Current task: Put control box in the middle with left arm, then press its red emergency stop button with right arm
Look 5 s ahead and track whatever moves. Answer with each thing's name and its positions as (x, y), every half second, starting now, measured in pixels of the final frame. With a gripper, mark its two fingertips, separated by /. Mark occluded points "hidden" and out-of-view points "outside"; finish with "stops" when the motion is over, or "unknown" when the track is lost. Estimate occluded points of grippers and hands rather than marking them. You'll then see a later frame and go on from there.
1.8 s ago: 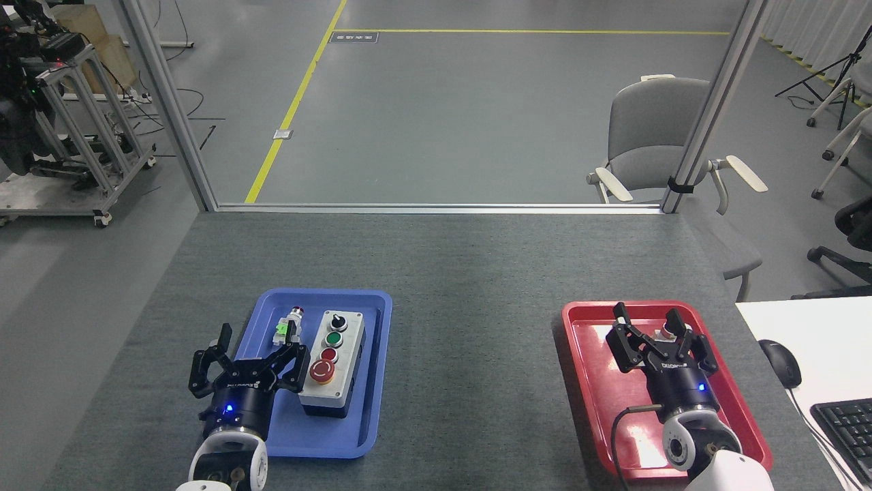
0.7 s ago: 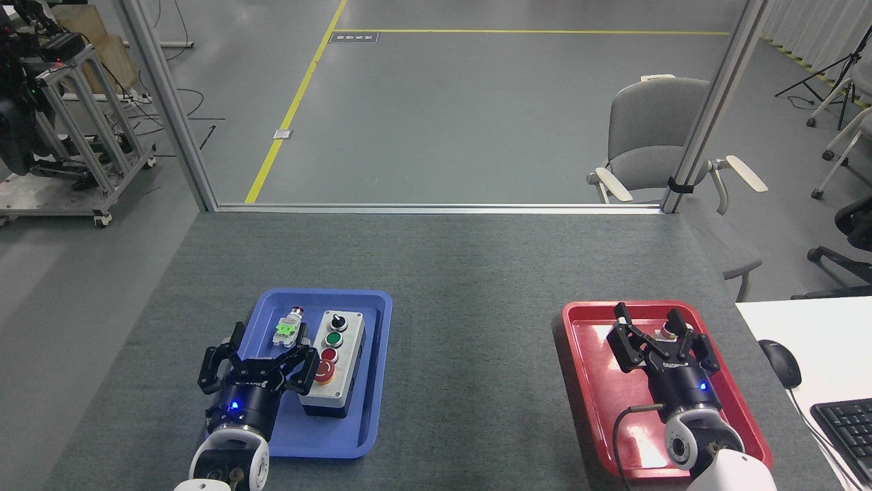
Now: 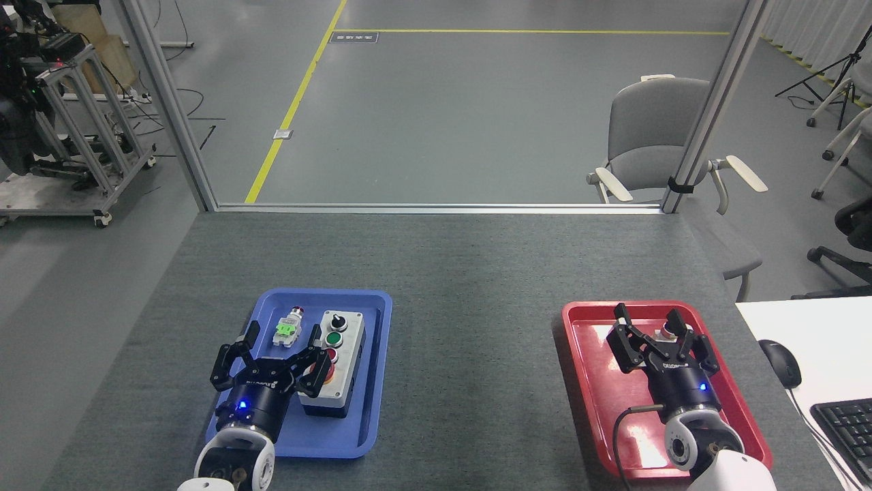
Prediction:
robot's left gripper: (256, 322)/(312, 324) (277, 333)/(333, 334) (289, 356)/(345, 355) (288, 361)/(344, 359) (288, 369)/(343, 367) (281, 377)/(336, 377) (293, 376)/(346, 379) (294, 379)/(346, 382) (294, 383)/(346, 386) (294, 387)/(345, 389) (319, 378)/(322, 378)

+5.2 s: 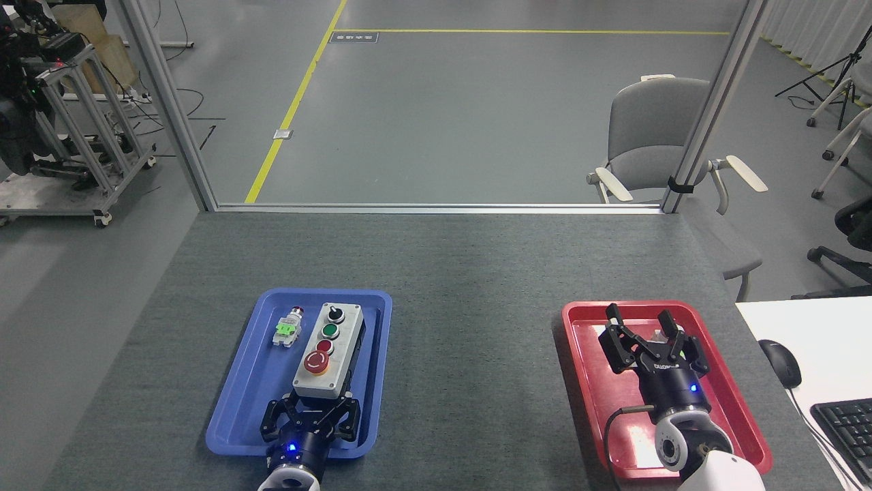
grey control box with buttons: (330, 355) (338, 340) (379, 328) (425, 339) (445, 366) (440, 379) stops
robot's left gripper: (321, 376)/(321, 376) (327, 362)/(327, 362) (374, 348)/(374, 348) (415, 361)/(415, 361) (436, 388)/(436, 388) (433, 402)/(433, 402) (404, 408)/(456, 405) (407, 396)/(461, 393) (351, 358)/(408, 357) (208, 330)/(267, 327) (162, 349)/(220, 346)
robot's right gripper: (660, 309)/(611, 305) (660, 309)/(611, 305) (659, 309)/(611, 306) (659, 310)/(611, 306) (659, 308)/(610, 304) (659, 308)/(611, 304) (663, 308)/(614, 304) (649, 302)/(629, 301) (536, 303)/(536, 303) (446, 381)/(446, 381) (433, 382)/(433, 382)

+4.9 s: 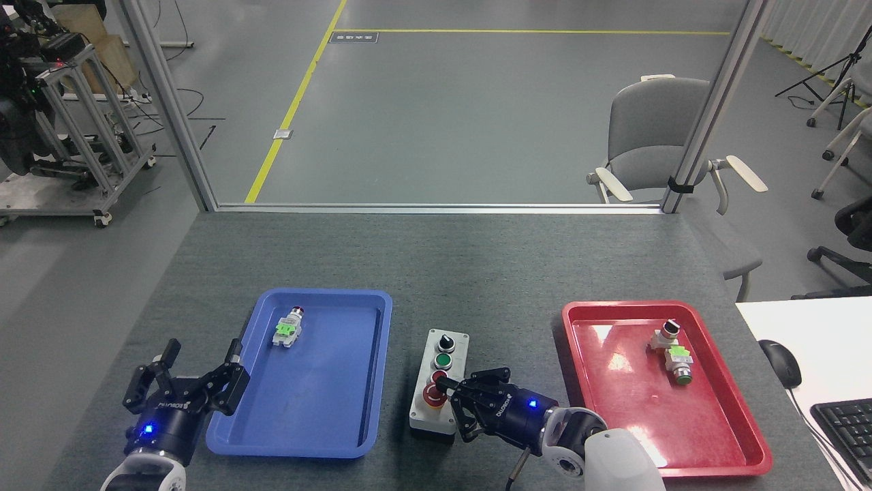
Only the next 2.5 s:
robot's left gripper: (174, 340)/(231, 339) (207, 357)/(263, 347) (230, 362)/(285, 353) (246, 370)/(300, 361) stops
robot's right gripper: (437, 382)/(437, 382) (428, 389)/(428, 389) (455, 367)/(422, 401) (588, 303)/(553, 308) (651, 325)/(608, 318) (661, 332)/(610, 330)

